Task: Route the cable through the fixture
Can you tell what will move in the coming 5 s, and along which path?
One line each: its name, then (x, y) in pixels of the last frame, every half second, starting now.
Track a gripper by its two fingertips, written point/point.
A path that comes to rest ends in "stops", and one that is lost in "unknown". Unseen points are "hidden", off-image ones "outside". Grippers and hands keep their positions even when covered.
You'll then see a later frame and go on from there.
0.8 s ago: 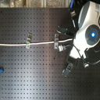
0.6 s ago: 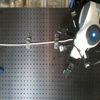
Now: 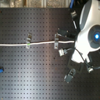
white cable: (47, 42) (49, 42) (51, 42) (49, 42) (47, 42) (46, 42) (47, 42) (49, 41) (49, 42) (48, 42) (47, 42)
robot's right gripper: (76, 44)/(77, 43) (78, 43)/(78, 42) (80, 41)/(80, 40) (78, 39)/(78, 37) (74, 37)/(75, 36) (74, 38)/(74, 37) (75, 38)/(75, 37) (78, 34)/(78, 33) (75, 32)/(75, 31) (72, 32)/(73, 31) (71, 33)/(71, 32)

